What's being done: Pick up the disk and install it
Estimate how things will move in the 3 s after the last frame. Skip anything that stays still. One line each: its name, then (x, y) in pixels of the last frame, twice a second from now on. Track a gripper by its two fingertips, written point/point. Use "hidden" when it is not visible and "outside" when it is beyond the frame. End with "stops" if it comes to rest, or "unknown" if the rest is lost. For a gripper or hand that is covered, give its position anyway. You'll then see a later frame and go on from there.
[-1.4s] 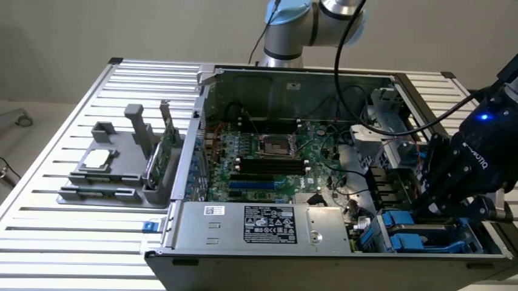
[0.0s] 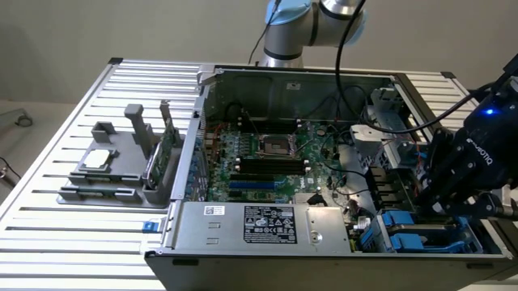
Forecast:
gripper: (425, 213)/(421, 204) (427, 211)/(423, 202) (427, 205)/(427, 204) (423, 204)/(423, 203) (416, 203)/(415, 203) (409, 202)/(409, 201) (407, 201)/(407, 201)

